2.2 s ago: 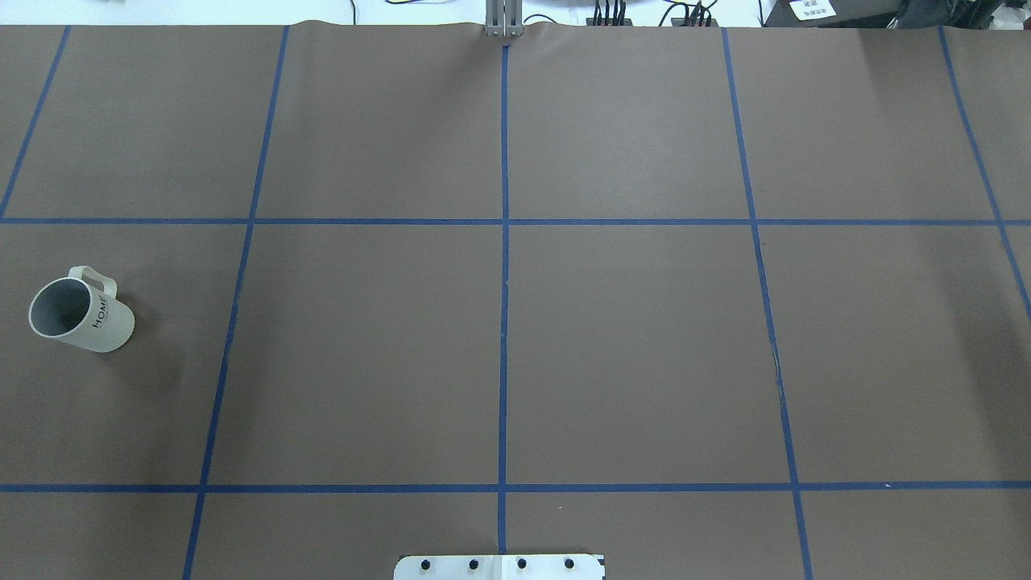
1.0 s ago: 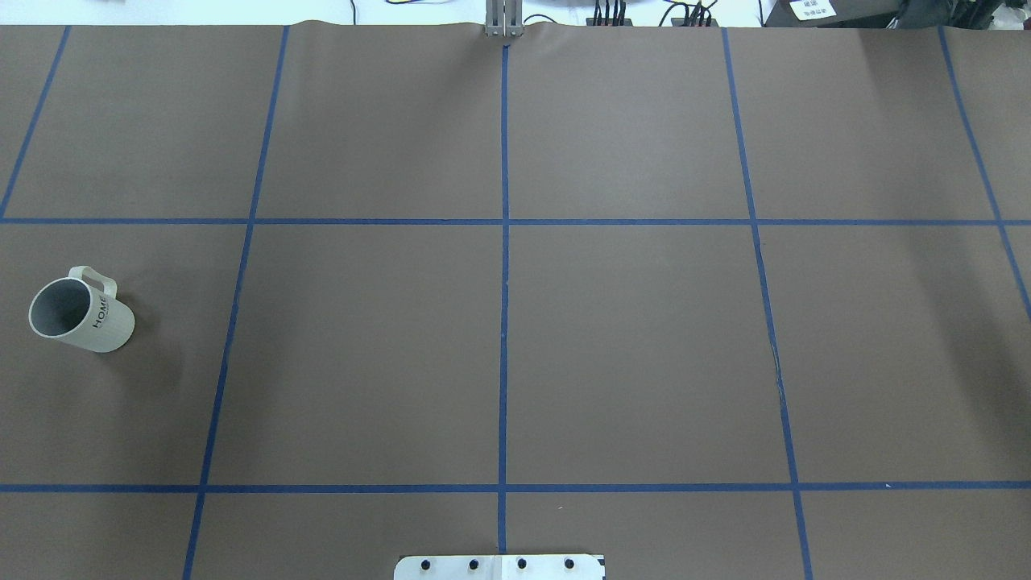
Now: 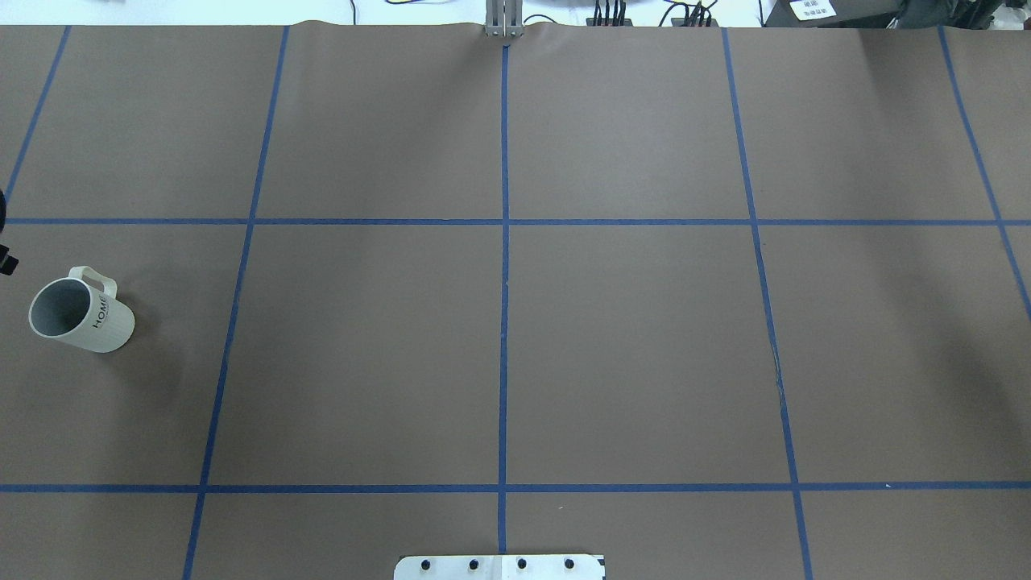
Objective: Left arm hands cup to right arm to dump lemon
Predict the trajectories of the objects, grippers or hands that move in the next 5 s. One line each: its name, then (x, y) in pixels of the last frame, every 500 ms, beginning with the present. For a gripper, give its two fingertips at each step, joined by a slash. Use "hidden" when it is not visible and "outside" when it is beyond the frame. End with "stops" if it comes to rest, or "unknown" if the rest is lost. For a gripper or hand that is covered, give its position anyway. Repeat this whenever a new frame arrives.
white mug: (82, 313) (82, 313) (82, 311) (82, 305) (85, 304) (102, 258) (157, 175) (244, 115) (331, 109) (399, 121) (446, 129)
robot's left gripper: outside/(12, 267) outside/(54, 292) (9, 279)/(66, 297) (27, 285)/(66, 297) (51, 295)/(55, 296) (61, 259)/(64, 260) (110, 163)/(113, 163) (202, 100)/(205, 99) (292, 105)/(295, 104) (374, 128)/(377, 127) (406, 128)/(409, 127)
robot's right gripper: outside outside outside outside outside (1013, 139)/outside (897, 107)/(950, 79) (692, 135)/(747, 108) (575, 172)/(630, 137) (523, 217)/(579, 173) (507, 229)/(560, 182)

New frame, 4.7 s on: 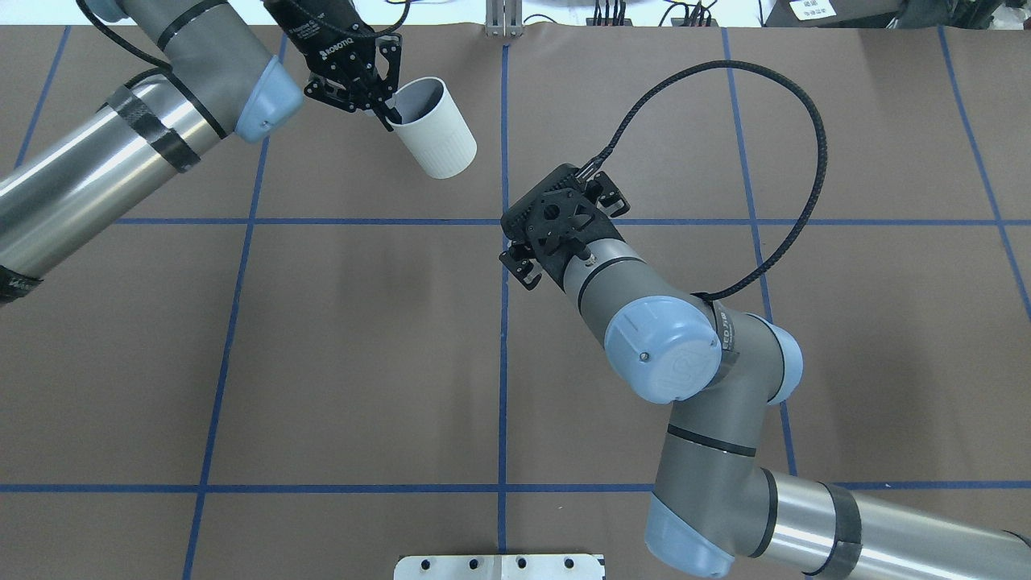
white mug: (432, 127) (455, 133) (460, 145) (469, 140) (491, 149) (514, 156) (524, 158) (526, 163) stops
robot's left gripper: (394, 127)/(397, 126) (424, 132)/(426, 131) (423, 148)/(426, 146) (430, 142)/(433, 141) (447, 158)/(450, 157) (475, 160)/(477, 158) (482, 167)/(485, 166) (486, 173)/(488, 171) (487, 176)/(490, 174) stops

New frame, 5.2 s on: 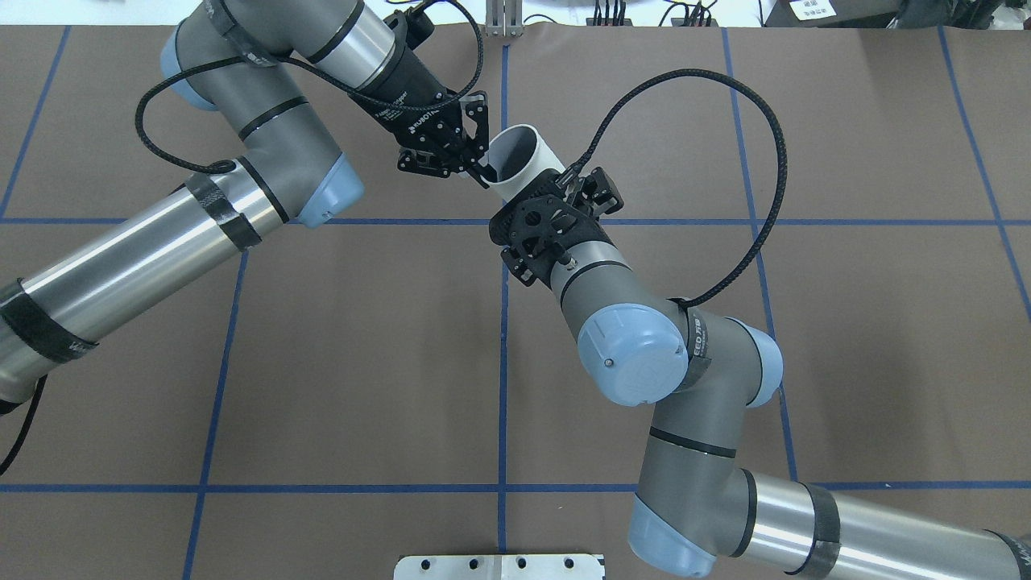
white mug: (530, 171) (530, 172) (530, 172) (528, 174) (554, 154) (592, 123) (751, 84) (897, 130) (991, 167) hidden hidden
robot's left gripper: (490, 182)/(493, 180) (490, 183)/(493, 182) (492, 184)/(494, 182) (486, 191)/(504, 180) (465, 199)/(518, 166) (456, 184)/(511, 149) (447, 169)/(501, 132) (416, 108)/(467, 71) (367, 60)/(422, 39) (340, 66)/(396, 46) (341, 70)/(397, 51)
robot's right gripper: (517, 223)/(568, 176) (517, 223)/(568, 176) (517, 221)/(567, 176) (515, 217)/(561, 177) (522, 214)/(569, 175) (583, 164)/(634, 126) (723, 122)/(789, 95) (847, 167)/(912, 147) (944, 197)/(997, 186) outside outside

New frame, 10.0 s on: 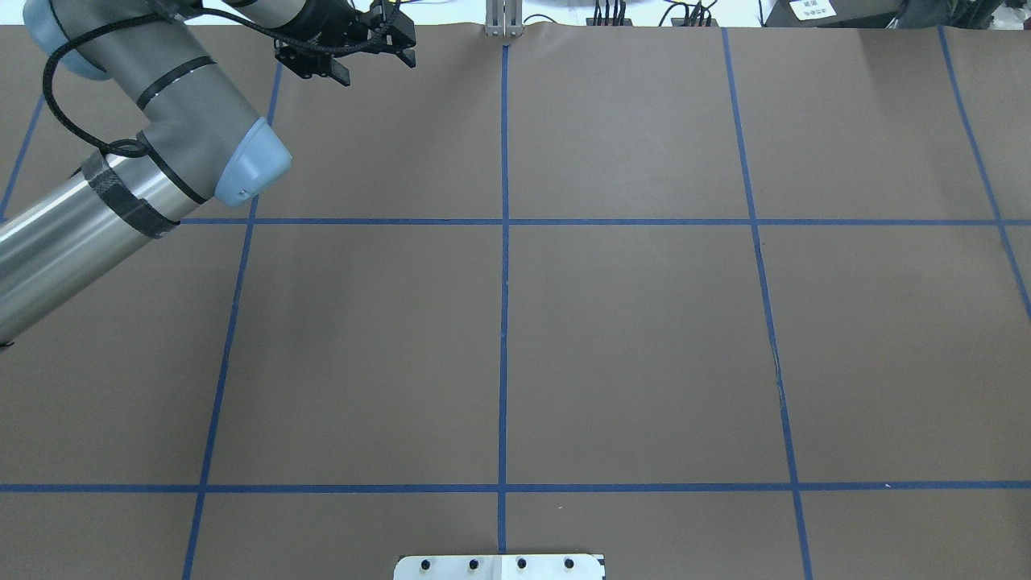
white mug: hidden hidden hidden hidden hidden (976, 5) (857, 18) (720, 53) (642, 91) (605, 109) (582, 115)
robot's left gripper: (351, 79)/(410, 62) (352, 80)/(412, 64) (359, 84)/(418, 68) (363, 90)/(422, 74) (369, 102)/(428, 79) (377, 107)/(435, 81) (400, 111)/(459, 78) (415, 115)/(475, 79) (447, 107)/(509, 59) (474, 124)/(535, 73) (484, 135)/(544, 86)
robot's right gripper: outside outside outside outside outside (998, 44)/outside (836, 48)/(904, 8) (688, 101)/(748, 62) (625, 132)/(683, 93) (590, 151)/(645, 112) (568, 153)/(621, 115)

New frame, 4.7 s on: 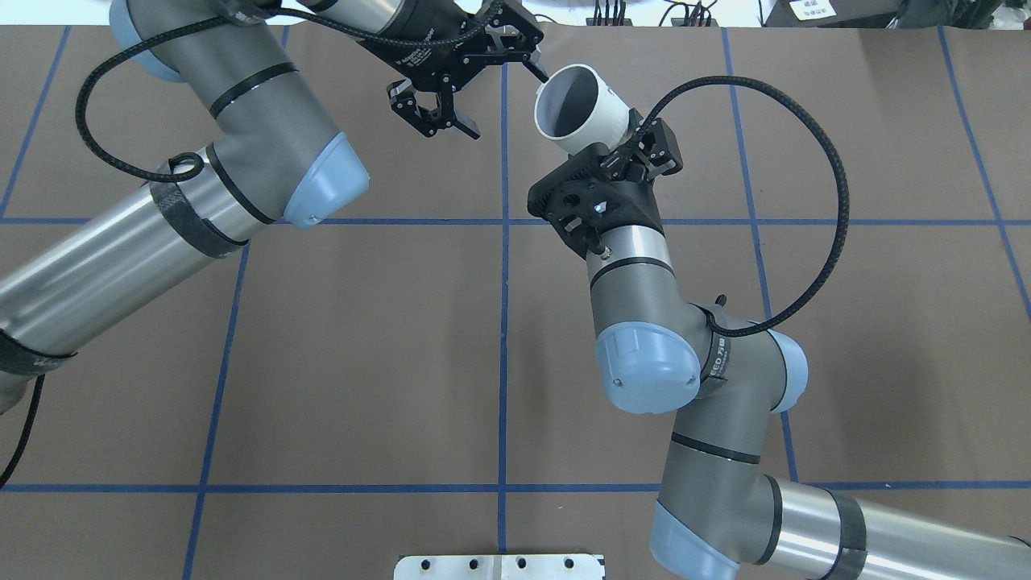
white mug: (586, 114) (578, 115) (570, 115) (566, 113) (565, 113) (565, 114) (568, 121) (519, 83) (462, 38) (365, 29) (243, 42)
robot's left gripper: (479, 129)/(540, 79) (486, 137)/(545, 89) (490, 142)/(546, 98) (498, 151)/(550, 111) (513, 156)/(547, 131) (525, 153)/(540, 142) (530, 148)/(533, 145) (513, 129)/(517, 126) (434, 46)/(437, 43) (324, 15)/(326, 12) (208, 10)/(211, 8)
robot's right gripper: (576, 153)/(630, 114) (566, 153)/(619, 115) (561, 155)/(614, 116) (555, 152)/(609, 114) (555, 152)/(609, 113) (554, 154)/(608, 115) (552, 159)/(612, 116) (553, 162)/(613, 118) (554, 164)/(614, 121) (562, 139)/(626, 96) (646, 68)/(713, 32)

